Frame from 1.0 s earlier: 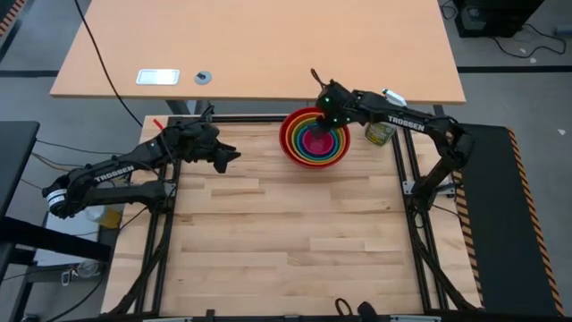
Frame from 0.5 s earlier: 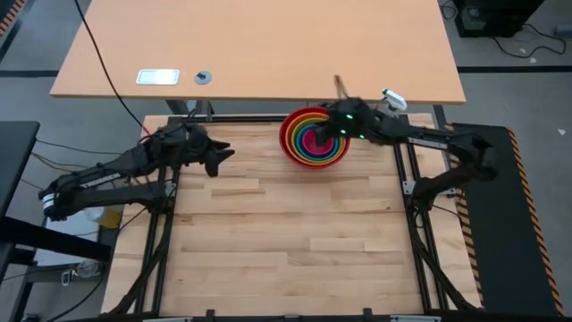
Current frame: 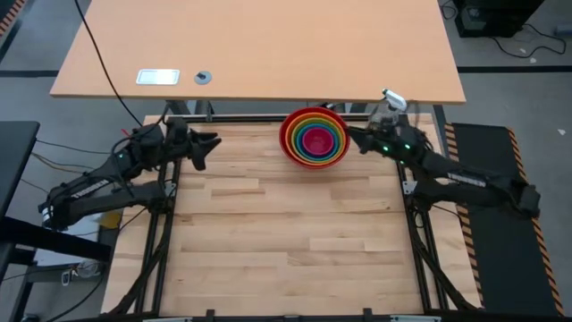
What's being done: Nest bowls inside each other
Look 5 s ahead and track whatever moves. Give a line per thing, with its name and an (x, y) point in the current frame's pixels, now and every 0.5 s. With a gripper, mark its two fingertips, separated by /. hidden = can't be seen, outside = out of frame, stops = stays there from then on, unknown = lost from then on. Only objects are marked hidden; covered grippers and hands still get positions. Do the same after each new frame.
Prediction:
robot's left gripper: (217, 135)/(221, 140) (223, 147)/(225, 150) (212, 159)/(214, 160) stops
robot's right gripper: (344, 128)/(346, 127) (370, 132)/(370, 130) (373, 151)/(373, 149) (381, 151)/(382, 149) (364, 150)/(365, 149) stops

